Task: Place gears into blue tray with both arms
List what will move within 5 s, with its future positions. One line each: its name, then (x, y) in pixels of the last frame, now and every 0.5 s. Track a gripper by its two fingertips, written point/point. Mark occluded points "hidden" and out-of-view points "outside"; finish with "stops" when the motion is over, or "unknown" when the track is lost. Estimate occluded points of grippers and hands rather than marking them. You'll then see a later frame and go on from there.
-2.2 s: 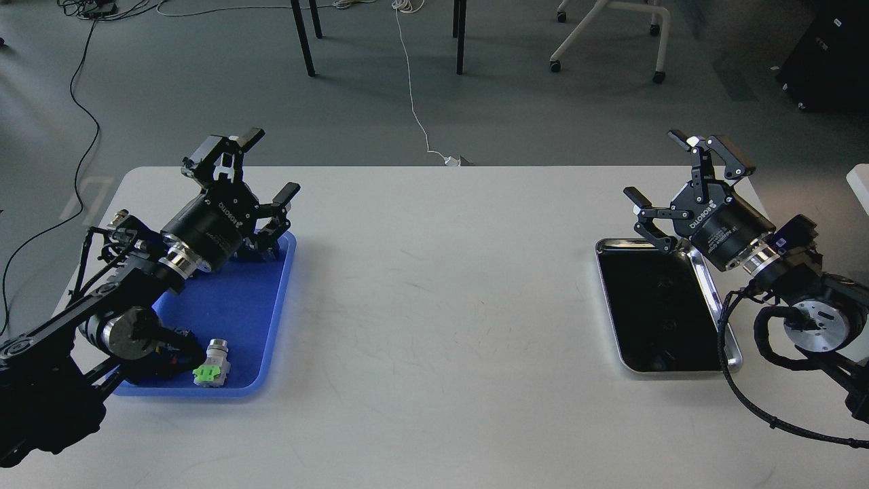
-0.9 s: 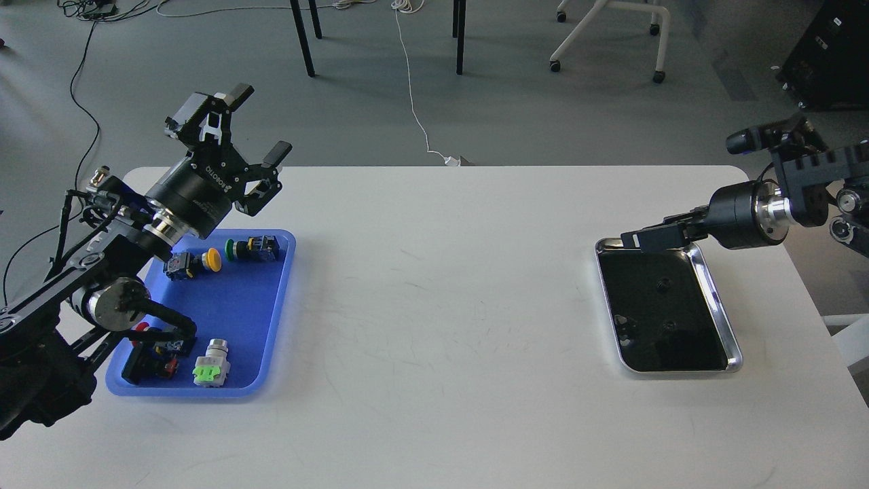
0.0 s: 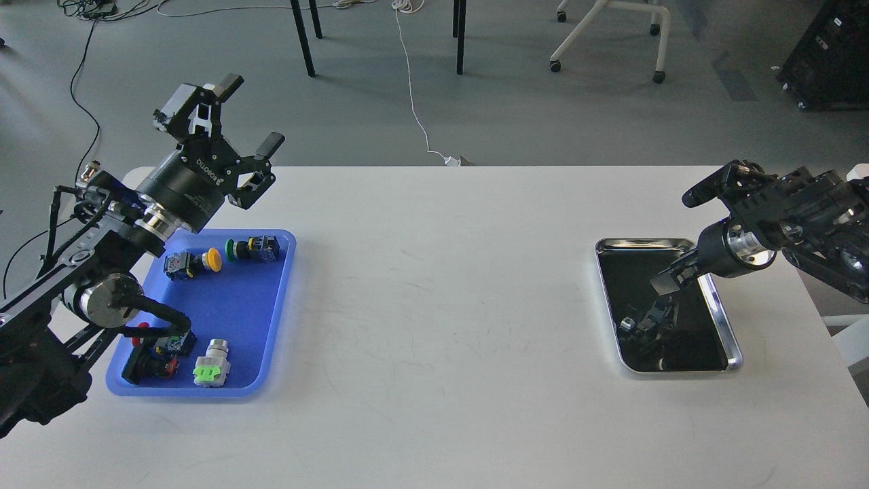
small black gear: hidden hidden hidden hidden hidden hidden (635, 247) (483, 268) (454, 307) (454, 328) (454, 333)
robot's left gripper: (235, 81)/(276, 134) (230, 79)/(273, 132) (230, 79)/(272, 132) (229, 78)/(272, 132) (228, 78)/(271, 131) (224, 75)/(268, 129) (224, 73)/(268, 127) (215, 67)/(260, 122) (211, 69)/(256, 124) (206, 75)/(253, 129) (205, 74)/(251, 129)
robot's right gripper: (653, 283)/(681, 264) (652, 288)/(679, 270) (653, 292)/(675, 277) (649, 293)/(670, 278) (654, 292)/(665, 285) (655, 289)/(662, 285) (634, 247)/(640, 242) (484, 263)/(490, 258) (453, 310)/(459, 303) (453, 332)/(462, 322) (438, 338)/(466, 310)

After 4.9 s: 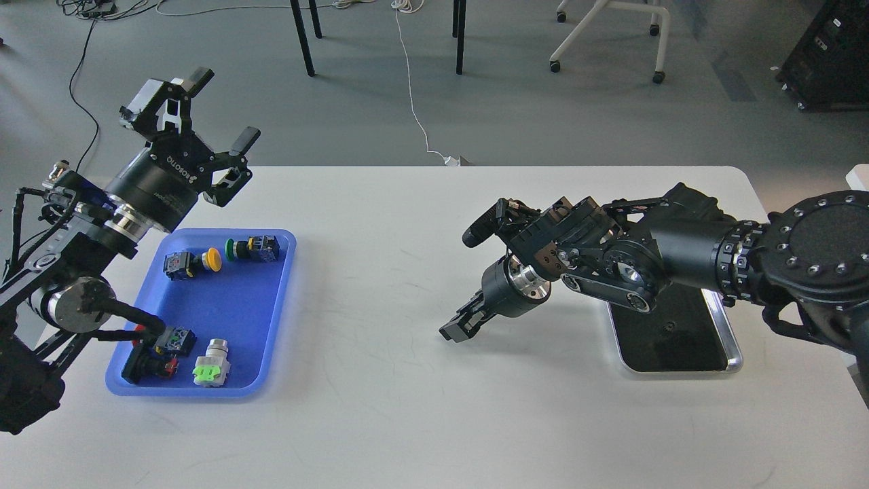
small black gear: (454, 333) (454, 333) (454, 333) (454, 333) hidden (454, 333) (454, 333) (454, 333) (441, 313) (330, 267) (247, 289)
robot's left gripper: (205, 74)/(252, 129) (208, 77)/(252, 131) (297, 111)/(314, 155) (462, 300)/(433, 264) (491, 340)/(472, 295) (469, 345)/(454, 312) (461, 340)/(453, 324) (459, 338)/(456, 332) (454, 324)/(452, 319) (328, 262)/(325, 257) (252, 292)/(248, 287)
robot's right gripper: (445, 338)/(466, 315) (436, 243)/(474, 238) (591, 131)/(584, 180) (741, 122)/(702, 172) stops

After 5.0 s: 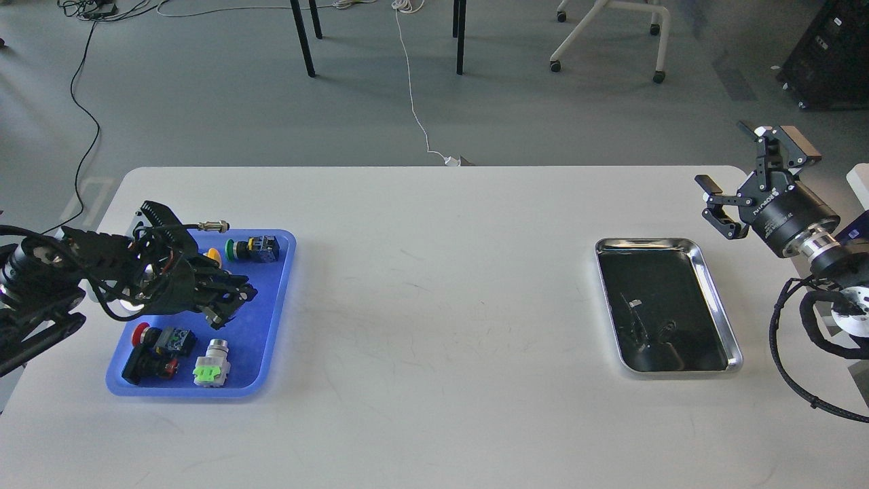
small black gear: (248, 289) (214, 293) (202, 305) stops
robot's left gripper: (254, 292)/(249, 286) (216, 296)/(211, 290) (210, 310)/(199, 298) (217, 295)/(187, 268) (307, 132)/(290, 156) (252, 98)/(273, 146) (246, 94)/(275, 146) (237, 85)/(268, 138) stops
robot's right gripper: (740, 124)/(701, 174) (738, 125)/(699, 175) (738, 126)/(698, 176) (739, 128)/(700, 178) (738, 129)/(699, 179) (691, 167)/(676, 217) (673, 277)/(713, 262) (675, 332)/(705, 306) (661, 334)/(684, 311) (656, 339)/(676, 318) (664, 337)/(672, 329)

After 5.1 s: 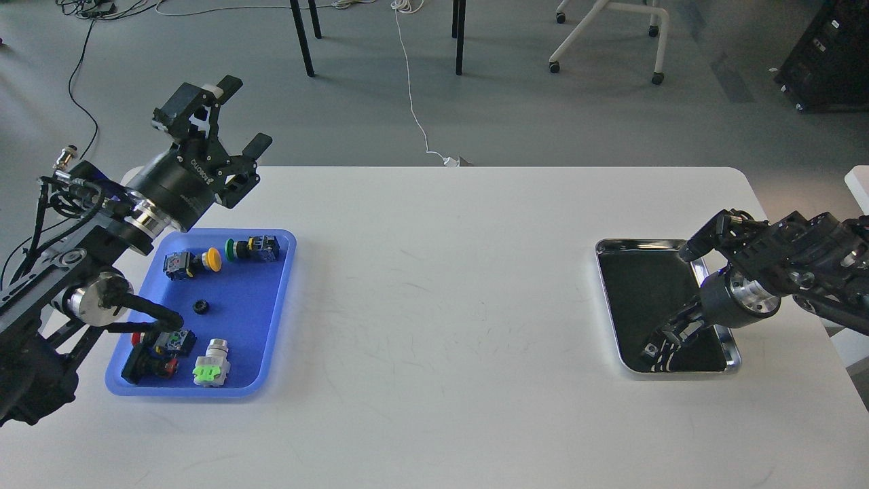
small black gear: hidden (632, 309) (538, 279) (456, 317) (451, 326) hidden (451, 321) stops
robot's left gripper: (233, 82)/(264, 135) (229, 79)/(261, 133) (227, 78)/(260, 131) (226, 76)/(259, 129) (226, 76)/(260, 130) (224, 78)/(258, 131) (278, 104)/(289, 148) (438, 294)/(408, 265) (463, 333)/(439, 296) (460, 336)/(442, 304) (459, 330)/(448, 311)
robot's right gripper: (664, 337)/(671, 330) (650, 309)/(656, 302) (524, 280)/(530, 272) (455, 325)/(462, 317) (453, 331)/(462, 319) (438, 333)/(465, 304) (489, 184)/(518, 207) (655, 115)/(629, 167) (708, 146)/(671, 194) stops

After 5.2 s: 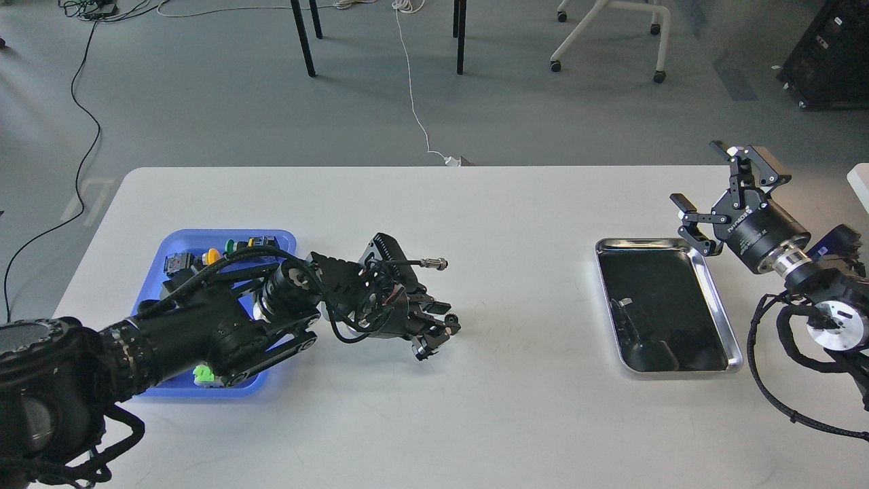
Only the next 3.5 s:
small black gear: (451, 321) (453, 311) (395, 278) (275, 284) (234, 299) stops
robot's left gripper: (456, 330)/(448, 316) (453, 324)/(449, 318) (406, 264)/(402, 257) (259, 304)/(255, 296) (235, 303)/(229, 295) (234, 301)/(227, 293) (243, 306)/(220, 281) (296, 212)/(260, 188)

